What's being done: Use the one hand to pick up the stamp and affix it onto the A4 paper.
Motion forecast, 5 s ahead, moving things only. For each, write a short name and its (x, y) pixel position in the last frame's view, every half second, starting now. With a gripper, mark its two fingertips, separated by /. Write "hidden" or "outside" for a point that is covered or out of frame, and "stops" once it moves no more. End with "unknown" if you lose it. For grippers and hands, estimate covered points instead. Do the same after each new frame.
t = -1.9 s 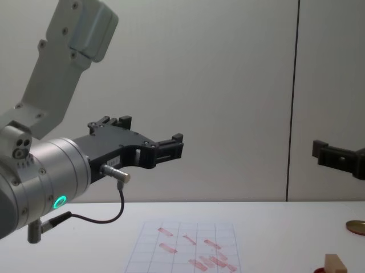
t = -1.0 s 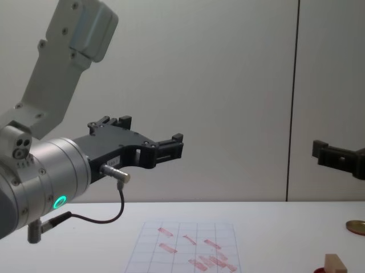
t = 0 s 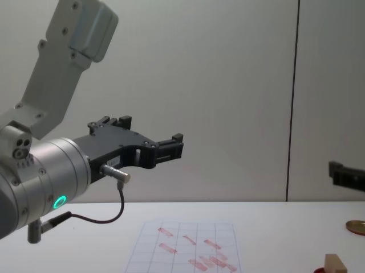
wooden stamp: (335, 268) (335, 268) (335, 268) (335, 268) (335, 268) (334, 268) (335, 268) (339, 271) (341, 272) (340, 246) (308, 210)
robot's right gripper: (330, 171)/outside (344, 211)/outside (338, 231)/outside (321, 246)/outside (309, 257)/(357, 253) (313, 268)/(341, 266) (326, 269)/(337, 268) outside outside (330, 245)/(341, 244) (309, 190)/(320, 189)

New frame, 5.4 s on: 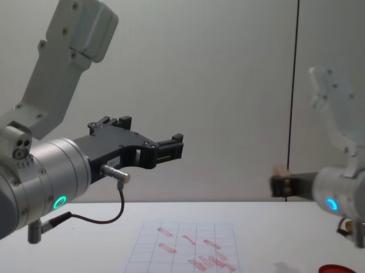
wooden stamp: (283, 181) (248, 202) (225, 222) (223, 238) (226, 249) (228, 254) (228, 256) (229, 256) (232, 255) (234, 251) (231, 222)
grid paper with red marks: (184, 252) (184, 252) (184, 252) (184, 252) (184, 252) (184, 253) (184, 254) (186, 254) (189, 252) (192, 249) (192, 247)
robot's right gripper: (274, 181)/(285, 179) (233, 201)/(242, 198) (217, 224)/(225, 220) (216, 240)/(225, 237) (220, 251)/(229, 248) (220, 257)/(229, 254) (220, 260)/(229, 258) (223, 260)/(232, 259) (226, 258)/(235, 257) (228, 256)/(237, 255) (224, 224)/(233, 223)

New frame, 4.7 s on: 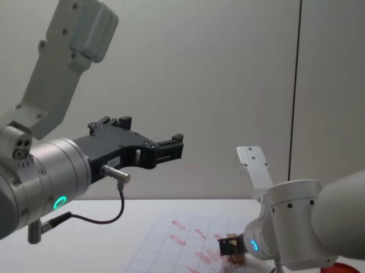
wooden stamp: (235, 249) (228, 204) (240, 163) (292, 177) (334, 208) (353, 241) (352, 257) (346, 261) (347, 265) stops
robot's right gripper: (228, 248)/(237, 247) (220, 203)/(229, 203) (231, 161)/(240, 161) (283, 169)/(293, 168) (329, 210)/(340, 208) (346, 246)/(357, 244) (343, 259)/(354, 257) (336, 262)/(346, 260) (324, 265)/(350, 260) (316, 241)/(361, 234) (335, 208)/outside

